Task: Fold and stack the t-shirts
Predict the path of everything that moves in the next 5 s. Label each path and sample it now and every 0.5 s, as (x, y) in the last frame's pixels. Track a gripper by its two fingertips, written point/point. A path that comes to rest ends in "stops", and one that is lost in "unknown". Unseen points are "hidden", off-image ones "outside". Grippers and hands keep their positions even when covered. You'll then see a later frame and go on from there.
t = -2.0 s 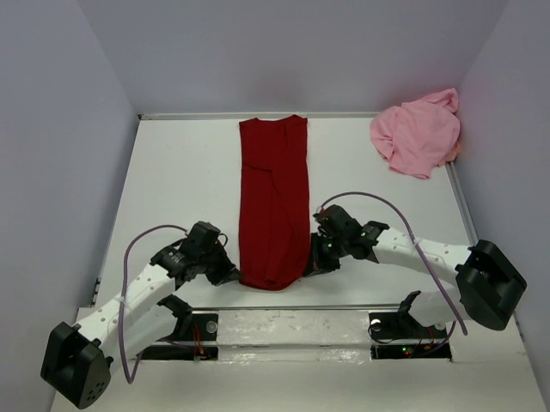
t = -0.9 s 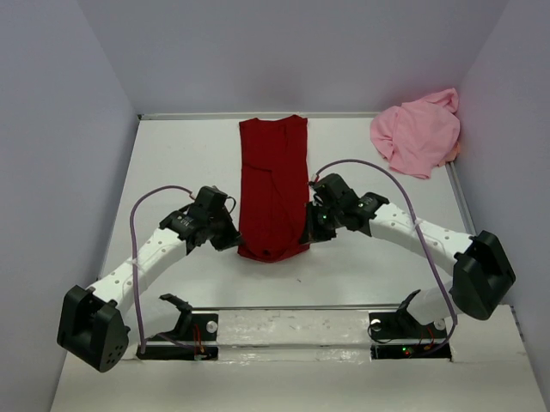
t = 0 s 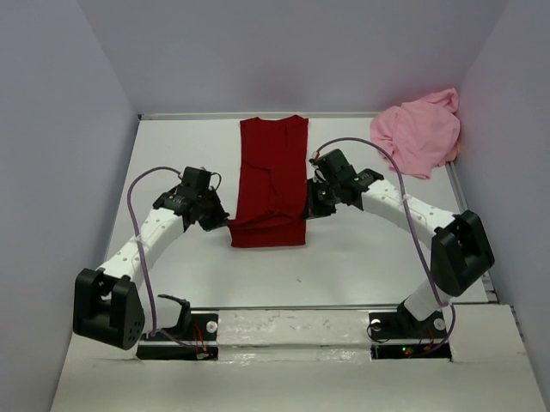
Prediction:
dark red t-shirt: (272, 184) (272, 180) (272, 178) (272, 176) (272, 175) stops
robot's left gripper: (228, 222)/(228, 222) (231, 202)/(231, 202) (231, 198)/(231, 198) (232, 185)/(232, 185) (233, 182)/(233, 182) (236, 178)/(236, 178) (236, 174)/(236, 174) (235, 171)/(235, 171) (237, 173)/(237, 173) (239, 173)/(239, 173) (234, 172)/(246, 168)
robot's right gripper: (303, 217)/(303, 217) (301, 206)/(301, 206) (303, 198)/(303, 198) (304, 193)/(304, 193) (305, 186)/(305, 186) (305, 185)/(305, 185) (304, 180)/(304, 180) (305, 176)/(305, 176) (303, 177)/(303, 177) (304, 178)/(304, 178) (298, 179)/(310, 180)

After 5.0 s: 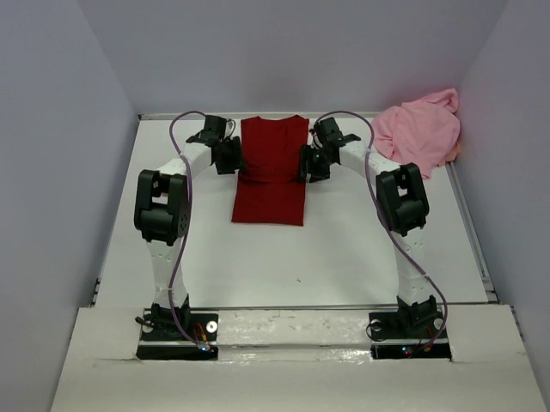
robot's left gripper: (234, 172)/(246, 168) (228, 159)/(246, 154) (221, 194)/(240, 187) (225, 216)/(241, 207) (227, 222)/(242, 213) (227, 223)/(242, 214) (228, 221)/(242, 212) stops
robot's right gripper: (298, 179)/(310, 180) (300, 168)/(315, 170) (309, 202)/(323, 207) (306, 206)/(317, 212) (303, 215)/(313, 221) (294, 221)/(303, 226) (295, 221)/(303, 225) (302, 220)/(305, 222) (300, 219)/(306, 222) (299, 220)/(302, 222) (300, 222)/(300, 222)

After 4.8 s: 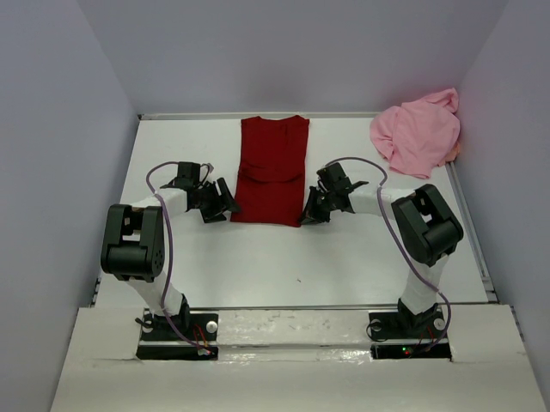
dark red t-shirt: (272, 172) (272, 172) (272, 172) (272, 172) (272, 172) (277, 180) (282, 191) (280, 199) (281, 192) (280, 188) (279, 185)
robot's left gripper: (225, 218)/(240, 210) (227, 218)/(238, 212) (228, 222)/(235, 219) (228, 222)/(235, 218) (233, 219)/(233, 219) (232, 221)/(232, 221) (234, 236)/(234, 236) (234, 240)/(234, 240) (235, 215)/(235, 215) (234, 207)/(234, 207) (236, 192)/(236, 192)
robot's right gripper: (300, 222)/(300, 222) (300, 222)/(300, 222) (300, 222)/(300, 222) (300, 222)/(300, 222) (300, 222)/(300, 222) (304, 229)/(304, 229) (317, 245)/(317, 245) (322, 246)/(322, 246) (321, 237)/(321, 237) (317, 217)/(317, 217) (312, 204)/(312, 204)

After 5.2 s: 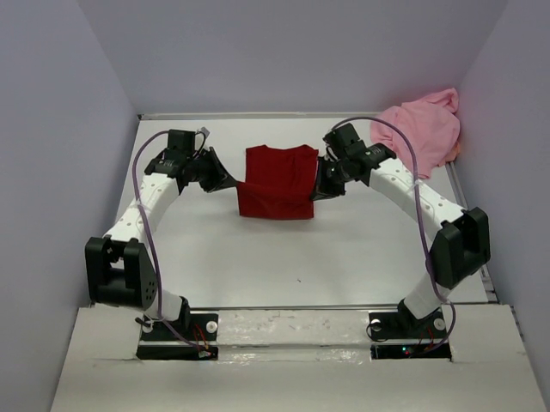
dark red t-shirt: (279, 184) (278, 181) (278, 179) (277, 177) (278, 175) (279, 173) (280, 171) (281, 170) (281, 169) (279, 166) (278, 164)
robot's left gripper: (236, 182)/(236, 182) (238, 171)/(238, 171) (239, 165)/(239, 165) (241, 153)/(241, 153) (242, 151)/(242, 151) (245, 146)/(245, 146) (247, 144)/(247, 144) (248, 143)/(248, 143) (248, 145)/(248, 145) (244, 147)/(244, 147) (242, 152)/(242, 152)
robot's right gripper: (311, 198)/(311, 198) (312, 191)/(312, 191) (312, 181)/(312, 181) (313, 169)/(313, 169) (313, 162)/(313, 162) (313, 156)/(313, 156) (313, 153)/(313, 153) (313, 150)/(313, 150) (311, 149)/(311, 149) (306, 147)/(306, 147) (305, 146)/(305, 146)

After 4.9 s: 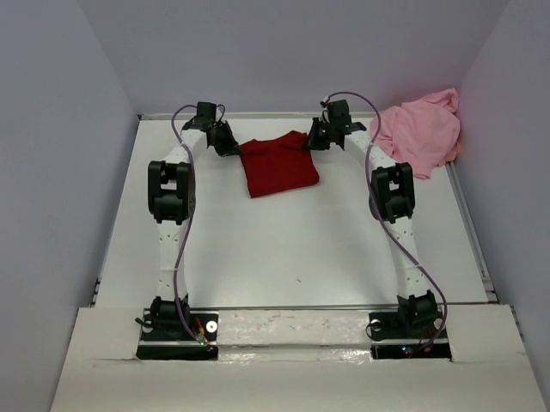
robot's left gripper: (242, 152)/(242, 152) (240, 153)/(240, 153) (227, 153)/(242, 145) (224, 169)/(239, 157) (235, 192)/(249, 179) (244, 195)/(257, 182) (244, 196)/(257, 184) (246, 193)/(256, 183) (249, 189)/(254, 185) stops
robot's right gripper: (304, 146)/(304, 146) (302, 145)/(311, 148) (302, 144)/(312, 147) (319, 152)/(329, 158) (320, 166)/(328, 175) (316, 172)/(325, 181) (310, 177)/(317, 182) (311, 174)/(316, 177) (313, 174)/(314, 175) (313, 174)/(313, 174) (314, 181)/(314, 181)

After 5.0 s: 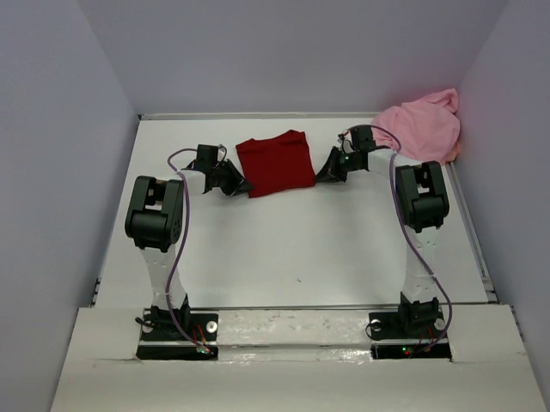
dark red t-shirt: (276, 164) (284, 178) (290, 196) (292, 216) (294, 227) (296, 229) stops
robot's left gripper: (253, 188)/(253, 188) (256, 196)/(256, 195) (260, 216)/(260, 216) (255, 236)/(255, 236) (251, 252)/(257, 250) (247, 252)/(262, 246) (255, 228)/(256, 227) (271, 220)/(271, 220) (296, 232)/(296, 232) (292, 247)/(292, 247) (295, 263)/(295, 263)
robot's right gripper: (314, 181)/(314, 181) (319, 197)/(319, 197) (323, 222)/(323, 222) (331, 242)/(331, 242) (337, 259)/(337, 259) (333, 258)/(347, 263) (343, 244)/(343, 244) (327, 237)/(327, 237) (312, 245)/(312, 245) (301, 257)/(301, 257) (299, 260)/(299, 260)

